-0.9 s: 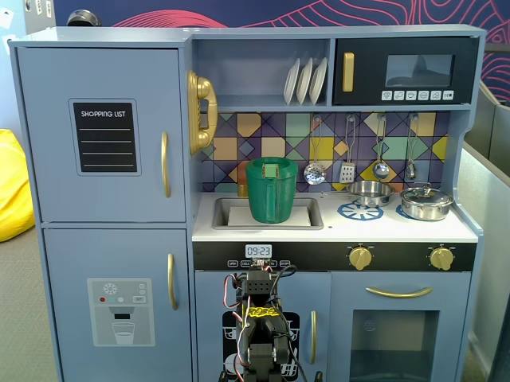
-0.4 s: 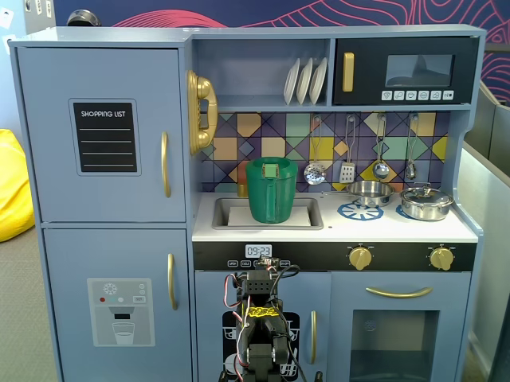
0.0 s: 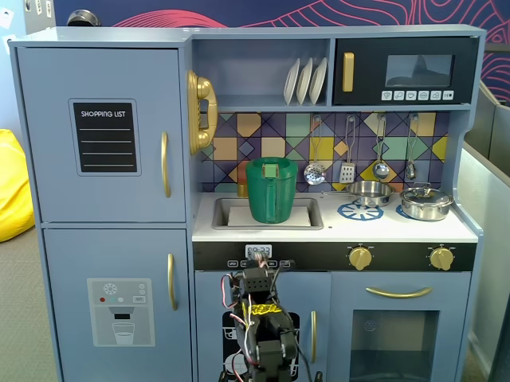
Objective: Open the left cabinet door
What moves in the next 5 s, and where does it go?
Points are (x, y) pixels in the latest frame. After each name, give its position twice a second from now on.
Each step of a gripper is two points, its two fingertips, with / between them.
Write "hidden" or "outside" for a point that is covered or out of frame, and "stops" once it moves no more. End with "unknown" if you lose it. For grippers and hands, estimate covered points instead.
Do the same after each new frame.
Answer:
blue cabinet door with shopping list: (105, 136) (105, 136) (105, 136) (105, 136) (104, 138) (97, 143) (98, 143) (97, 144) (86, 148) (74, 153) (74, 153)
gripper: (255, 326)/(254, 326) (205, 205)/(205, 206) (180, 169)/(174, 172) (168, 167)/(159, 171) (147, 166)/(138, 171) (138, 179)/(131, 184) (184, 172)/(177, 176) (197, 190)/(190, 193) (152, 198)/(142, 205) (141, 201)/(131, 209) (238, 230)/(229, 232)

